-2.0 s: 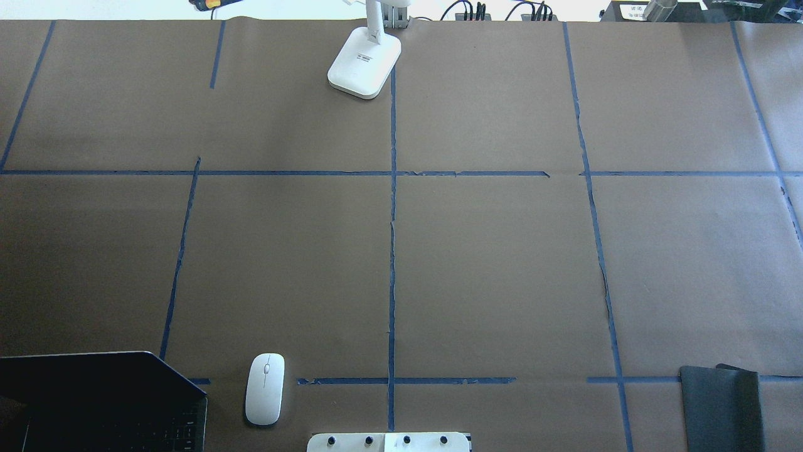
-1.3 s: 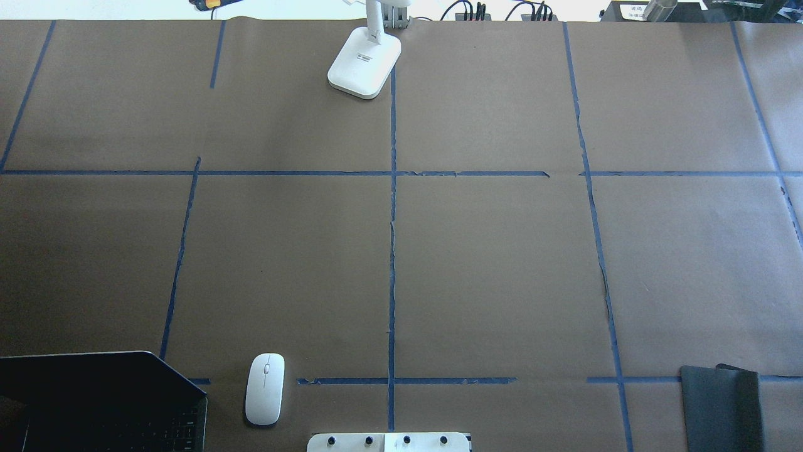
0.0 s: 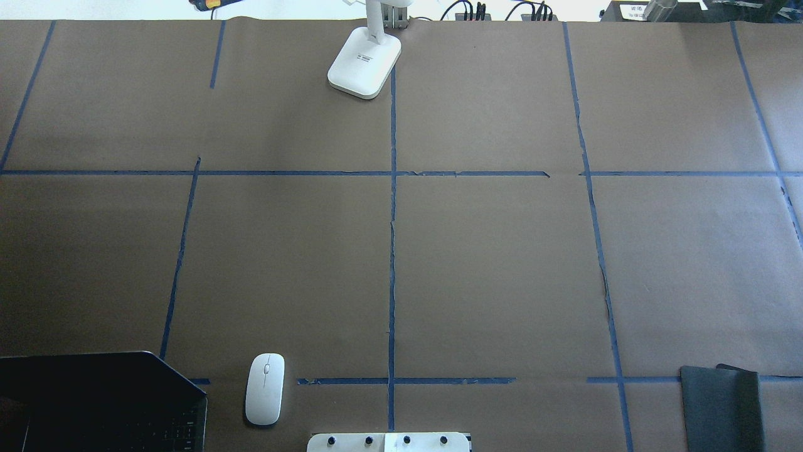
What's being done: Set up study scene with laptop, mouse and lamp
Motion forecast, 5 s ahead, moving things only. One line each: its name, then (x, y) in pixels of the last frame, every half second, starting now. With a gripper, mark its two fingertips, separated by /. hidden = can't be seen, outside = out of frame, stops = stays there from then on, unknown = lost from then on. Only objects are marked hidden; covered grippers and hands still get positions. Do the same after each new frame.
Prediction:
open grey laptop: (105, 429) (105, 429) (105, 429) (105, 429) (105, 428) (110, 419) (123, 392) (137, 365) (156, 319) (193, 234) (244, 177)
robot's left gripper: outside (35, 208)/(37, 260) (61, 291)/(43, 353) (41, 320)/(19, 382) (44, 335)/(25, 388) (46, 362)/(43, 370) (60, 354)/(59, 357) (70, 323)/(69, 326) (90, 242)/(89, 245) (149, 157)/(148, 160) (214, 106)/(214, 109)

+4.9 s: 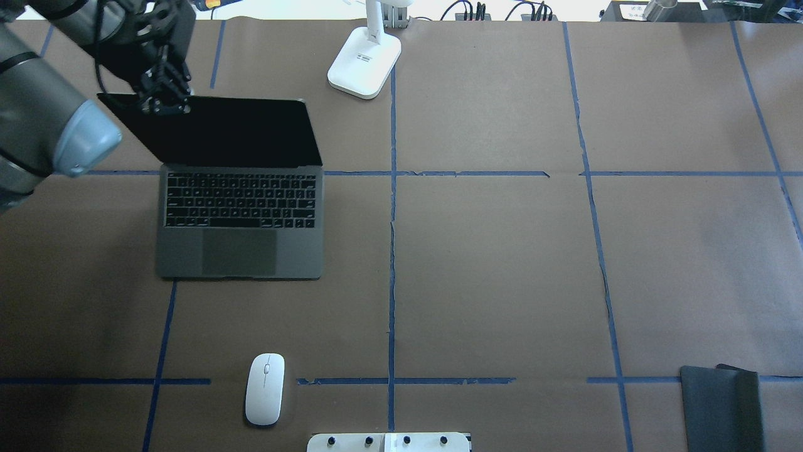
open grey laptop: (230, 186) (283, 154) (303, 141) stops
robot's left gripper: (198, 117)/(197, 120) (258, 84)/(257, 87) (283, 68)/(283, 73) (266, 52)/(265, 82) (183, 62)/(189, 107) (58, 102)/(89, 133) outside outside outside stops
robot's right gripper: outside outside outside outside outside outside outside outside (754, 306)/outside (730, 363)/(777, 370) (733, 388)/(775, 394)

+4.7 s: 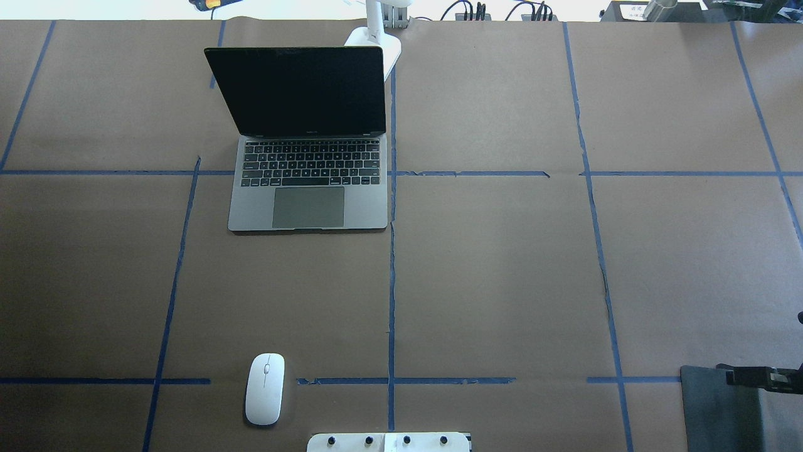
dark grey mouse pad: (723, 413) (702, 404) (680, 395) (659, 386) (570, 307) (466, 234) (420, 199) (418, 191) stops
robot's right gripper: (728, 376)/(775, 384) (735, 389)/(771, 394) (741, 389)/(741, 389) (687, 355)/(688, 355) (594, 274)/(595, 274) (474, 196)/(474, 196) (427, 160)/(428, 160) (430, 157)/(430, 158) (447, 159)/(465, 167) (509, 148)/(549, 158) (627, 159)/(668, 158)

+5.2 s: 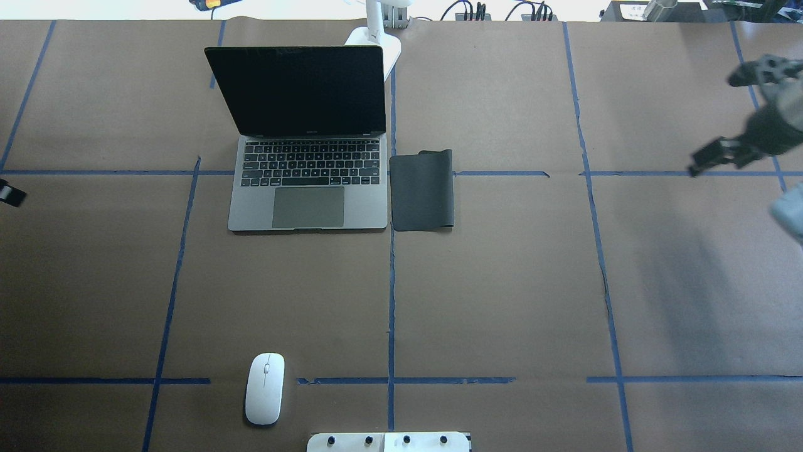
white computer mouse: (265, 389) (265, 389) (265, 389) (265, 389) (266, 388) (271, 379) (282, 353) (324, 295) hidden (439, 178) (438, 178)
robot's left gripper: outside/(18, 206) (63, 239)/(109, 253) (159, 324)/(207, 332) (227, 394)/(276, 402) (237, 406)/(287, 413) (249, 402)/(284, 407) (265, 374)/(298, 378) (332, 290)/(366, 293) (406, 212)/(437, 212) (426, 188)/(456, 189) (412, 176)/(457, 178)
robot's right gripper: (694, 175)/(736, 167) outside outside stops

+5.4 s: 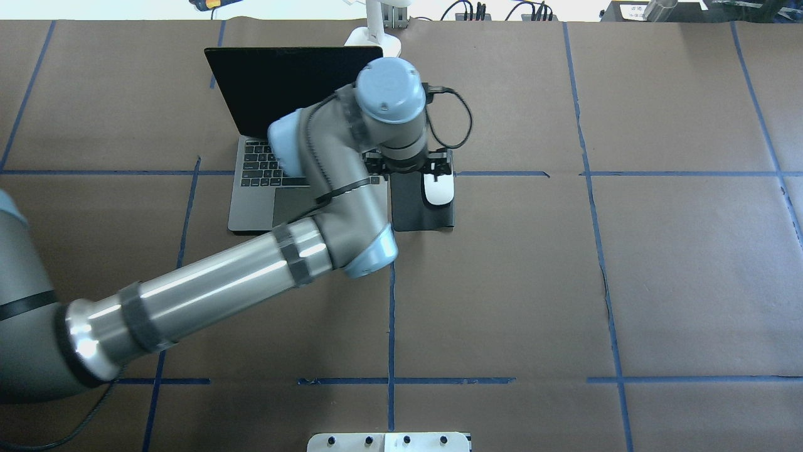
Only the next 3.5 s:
robot's left gripper: (385, 179)/(430, 180) (288, 206)/(336, 214) (112, 186)/(161, 207) outside outside outside stops

